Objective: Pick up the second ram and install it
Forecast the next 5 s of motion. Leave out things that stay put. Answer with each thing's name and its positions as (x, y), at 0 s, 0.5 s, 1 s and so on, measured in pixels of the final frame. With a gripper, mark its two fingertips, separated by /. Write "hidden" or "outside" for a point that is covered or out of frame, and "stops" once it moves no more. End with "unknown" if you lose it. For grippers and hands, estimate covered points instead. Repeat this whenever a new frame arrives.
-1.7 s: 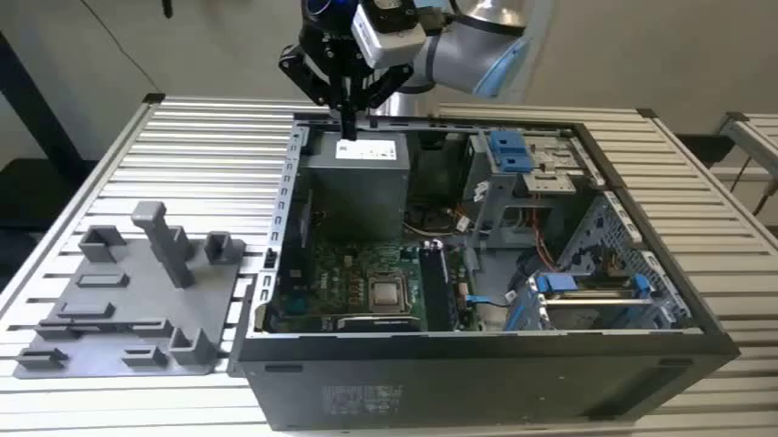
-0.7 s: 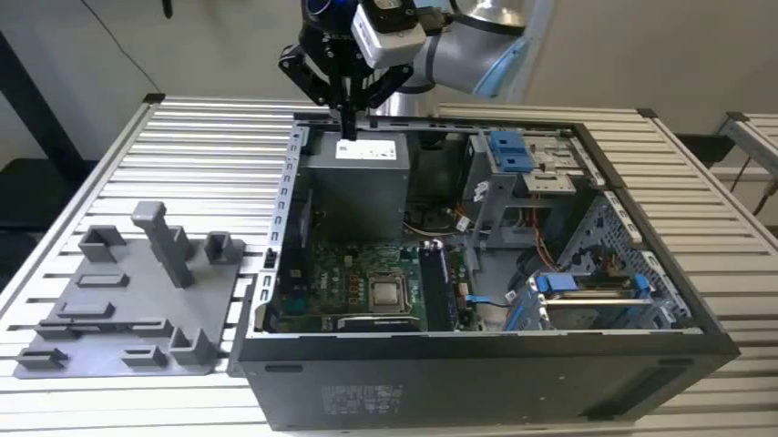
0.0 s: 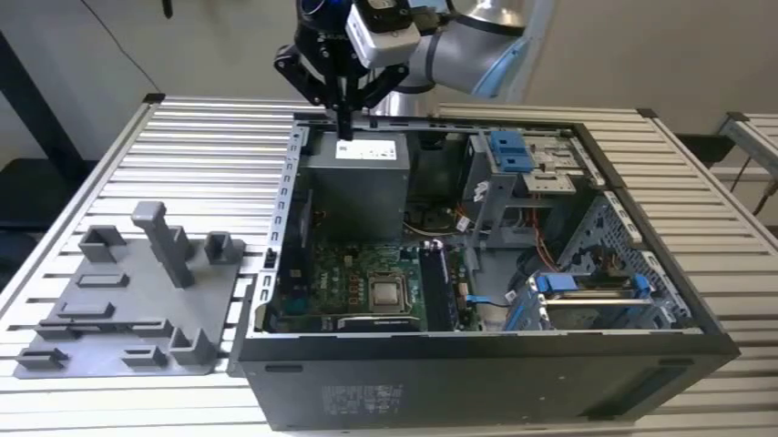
gripper: (346, 114)/(346, 114) (343, 114)/(343, 114) (338, 117)/(338, 117) (332, 120)/(331, 120) (328, 122)/(327, 122) (316, 122)/(315, 122) (303, 123)/(302, 123) (291, 123)/(290, 123) (284, 124)/(283, 124) stops

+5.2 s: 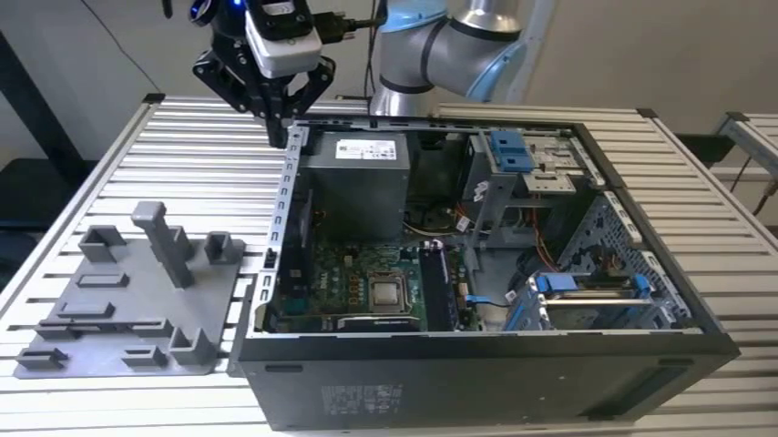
gripper: (277, 127)/(277, 127) (274, 129)/(273, 129) (267, 131)/(266, 131) (261, 132)/(261, 132) (259, 134)/(258, 134) (258, 136)/(258, 136) (255, 136)/(255, 136) (249, 138)/(248, 138) (245, 139)/(244, 139) (238, 141)/(237, 141) (230, 142)/(230, 142)

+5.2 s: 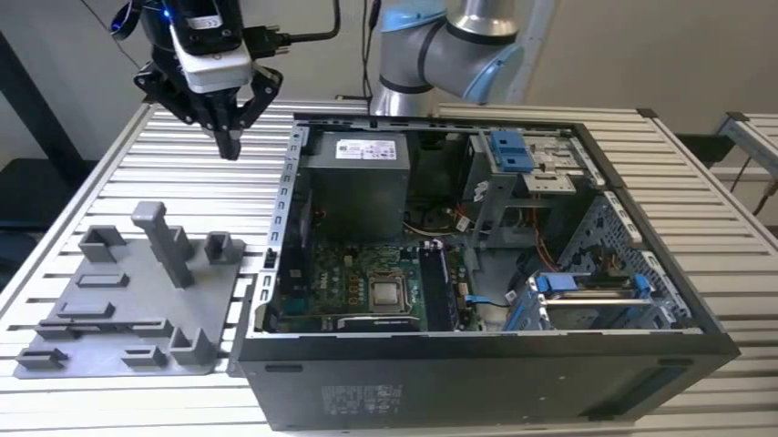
gripper: (228, 142)/(227, 142) (223, 144)/(222, 144) (215, 145)/(214, 145) (206, 145)/(205, 145) (196, 146)/(195, 146) (179, 148)/(179, 148) (164, 149)/(164, 149) (150, 150)/(149, 150) (135, 151)/(135, 151) (122, 153)/(121, 153) (109, 154)/(108, 154)

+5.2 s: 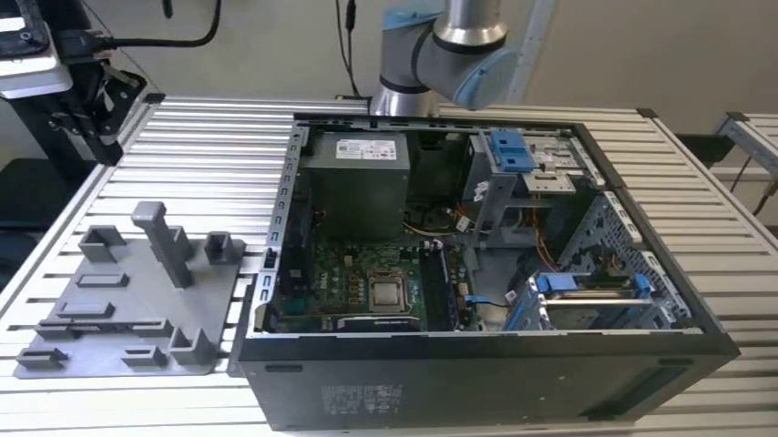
gripper: (105, 154)/(104, 154) (97, 155)/(97, 155) (93, 157)/(92, 157) (82, 161)/(82, 161) (79, 163)/(78, 163) (79, 163)/(78, 163) (79, 163)/(78, 163) (72, 163)/(71, 163) (67, 163)/(66, 163) stops

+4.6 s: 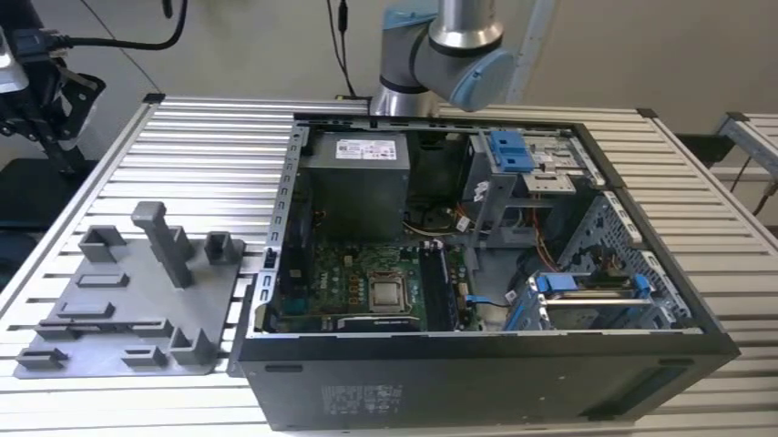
gripper: (66, 163)/(65, 163) (65, 165)/(64, 165) (61, 170)/(60, 170) (55, 177)/(54, 177) (50, 186)/(50, 186) (45, 196)/(44, 196) (39, 208)/(38, 208) (33, 220)/(32, 220) (29, 226)/(28, 226) stops

